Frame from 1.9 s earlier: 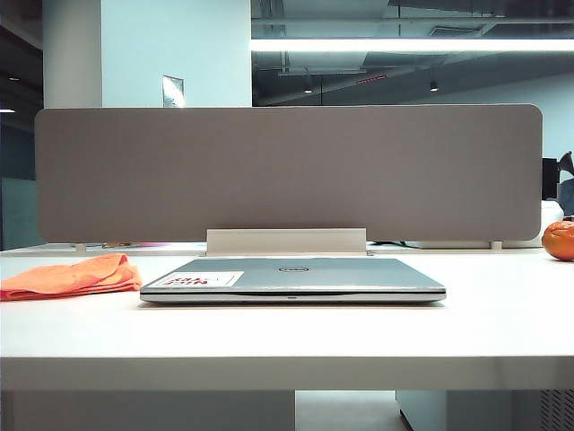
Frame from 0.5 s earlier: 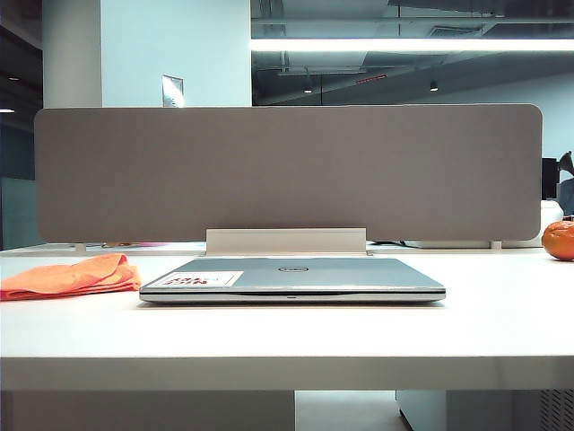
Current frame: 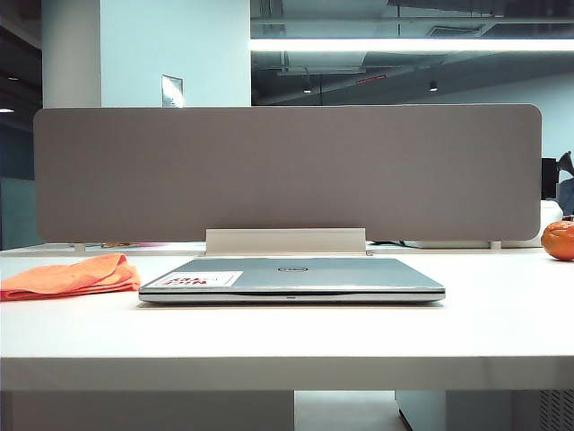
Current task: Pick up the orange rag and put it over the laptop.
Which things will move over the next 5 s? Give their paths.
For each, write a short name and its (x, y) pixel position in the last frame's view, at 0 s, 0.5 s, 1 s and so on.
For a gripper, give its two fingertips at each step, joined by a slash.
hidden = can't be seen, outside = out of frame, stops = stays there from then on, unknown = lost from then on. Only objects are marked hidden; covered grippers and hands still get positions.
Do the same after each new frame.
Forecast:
orange rag: (72, 277) (72, 277) (72, 277) (72, 277) (72, 277) (72, 277) (72, 277) (72, 277) (101, 251) (137, 219) (201, 181)
robot's left gripper: outside outside outside (21, 121)/(23, 121) (17, 185)/(19, 184) outside/(13, 244) outside/(21, 278) outside/(34, 277) (16, 288)/(17, 287) (79, 209)/(81, 208) (196, 123)/(198, 121)

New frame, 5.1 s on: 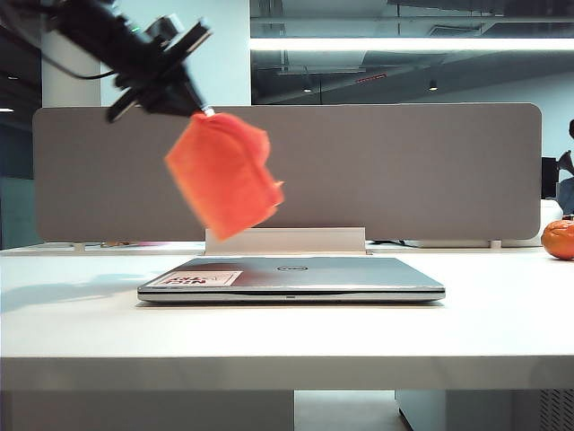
orange rag: (225, 172) (305, 191) (349, 194) (281, 249) (264, 257) (261, 260) stops
robot's left gripper: (210, 116)/(212, 115) (307, 139)/(308, 138) (334, 129)/(335, 128) (257, 215)/(258, 214) (210, 246)/(228, 243) (174, 251)/(223, 248) (183, 165)/(204, 162) (150, 126)/(152, 126) (37, 56)/(38, 56) outside outside

